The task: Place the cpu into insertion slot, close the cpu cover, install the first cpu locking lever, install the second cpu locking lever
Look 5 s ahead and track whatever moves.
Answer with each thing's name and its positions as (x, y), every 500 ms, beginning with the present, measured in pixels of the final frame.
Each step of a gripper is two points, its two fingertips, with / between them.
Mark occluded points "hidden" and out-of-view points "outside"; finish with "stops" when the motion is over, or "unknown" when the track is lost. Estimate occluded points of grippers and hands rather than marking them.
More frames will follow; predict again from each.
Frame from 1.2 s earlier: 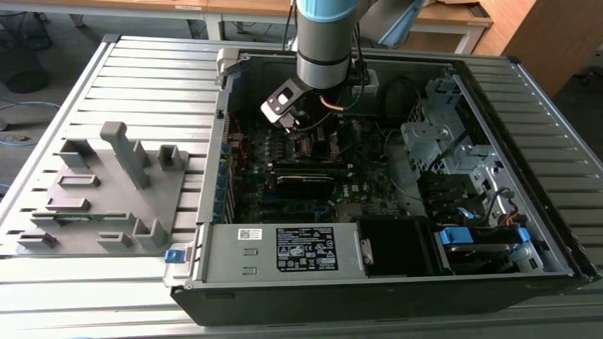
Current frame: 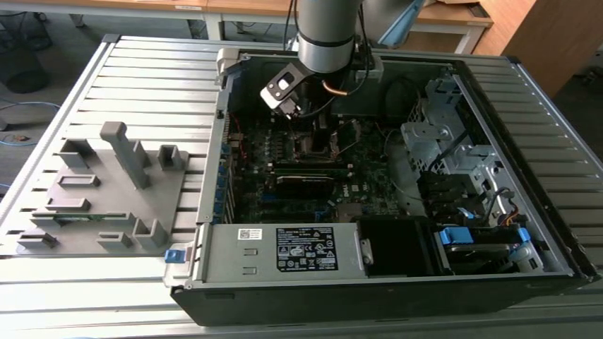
gripper: (317, 152)/(315, 129) (317, 152)/(315, 129) (317, 150)/(315, 132) (316, 147)/(315, 136) (316, 143)/(316, 140) stops

